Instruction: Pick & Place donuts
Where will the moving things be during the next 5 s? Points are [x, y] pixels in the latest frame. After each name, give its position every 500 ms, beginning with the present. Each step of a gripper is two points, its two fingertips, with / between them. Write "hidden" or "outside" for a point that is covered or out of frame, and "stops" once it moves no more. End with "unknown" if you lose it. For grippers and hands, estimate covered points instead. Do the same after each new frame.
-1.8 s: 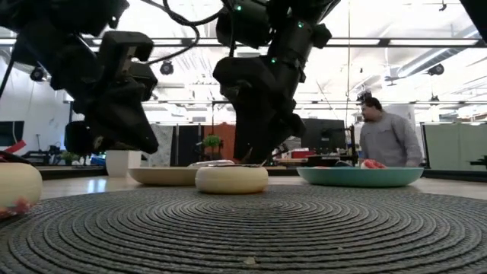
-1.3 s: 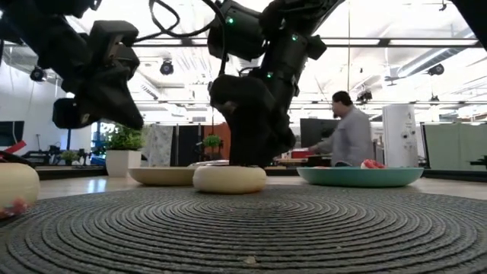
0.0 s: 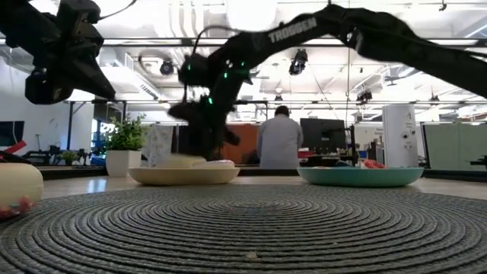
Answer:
pink-iced donut with white drizzle: [11, 190] [11, 190] [11, 190] [11, 190] [11, 190] [11, 190] [11, 190] [41, 160] [112, 123] [141, 134] [154, 165]
round gray woven placemat: [253, 205] [253, 205] [253, 205] [253, 205] [253, 205] [253, 205] [253, 205] [271, 203] [278, 202] stops
robot's left gripper: [113, 91]/[113, 91] [107, 95]/[107, 95] [121, 105]/[121, 105] [110, 108]/[110, 108] [2, 101]/[2, 101] outside outside outside [70, 96]/[70, 95] [98, 95]/[98, 95] [154, 110]/[154, 110]
robot's right gripper: [187, 161]/[190, 162] [191, 154]/[201, 154] [194, 151]/[205, 152] [188, 114]/[191, 121] [134, 88]/[144, 103] [67, 90]/[107, 130] [15, 122]/[71, 163] [27, 151]/[84, 186] [131, 117]/[167, 133] [186, 77]/[214, 86] [188, 52]/[210, 63]

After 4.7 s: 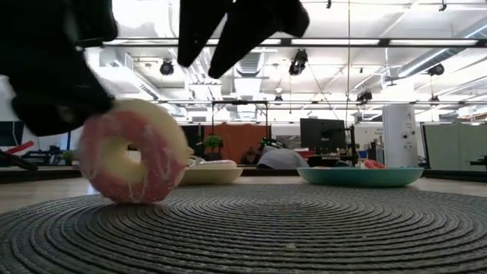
pink-iced donut with white drizzle: [134, 151] [168, 174] [176, 181] [181, 181] [186, 181] [178, 164] [161, 141] [160, 148] [159, 157] [159, 165] [159, 165]
robot's left gripper: [107, 101]/[107, 101] [171, 107]/[171, 107] [109, 39]/[109, 39] outside outside outside outside outside outside [78, 33]/[78, 33] [83, 58]/[83, 58]
robot's right gripper: [189, 64]/[214, 74] [191, 55]/[212, 66] [193, 103]/[219, 111] [186, 146]/[209, 151] [180, 172]/[210, 176] [189, 178]/[204, 178] [168, 125]/[169, 125] [162, 160]/[166, 161] [168, 160]/[179, 161] [167, 156]/[183, 157] [167, 109]/[182, 112]

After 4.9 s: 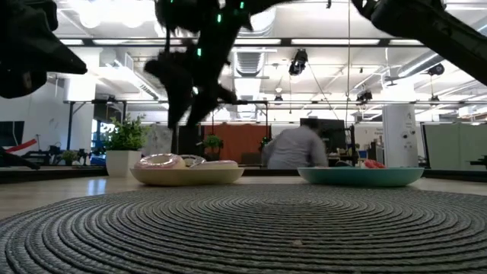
robot's left gripper: [82, 63]/[82, 63] [105, 48]/[105, 48] [129, 6]/[129, 6] outside [125, 4]/[125, 4] [109, 23]/[109, 23] [113, 46]/[113, 46] [120, 62]/[120, 62] [109, 37]/[109, 37] [110, 46]/[110, 46] [111, 63]/[111, 63]
robot's right gripper: [172, 131]/[187, 132] [198, 69]/[211, 76] [262, 8]/[274, 24] outside outside/[277, 3] outside/[318, 10] [352, 21]/[350, 39] [376, 41]/[372, 56] [374, 33]/[371, 47] [369, 44]/[369, 56] [374, 37]/[374, 50]

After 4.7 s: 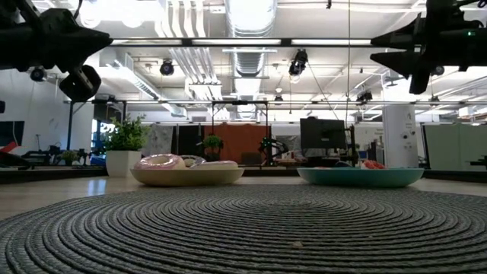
robot's left gripper: [110, 47]/[110, 47] [113, 68]/[113, 68] stops
robot's right gripper: [368, 44]/[369, 57] [377, 38]/[378, 51] [389, 27]/[389, 40] [389, 27]/[389, 40] [388, 18]/[386, 32] outside/[400, 9] [400, 41]/[386, 51] [401, 55]/[387, 64] stops

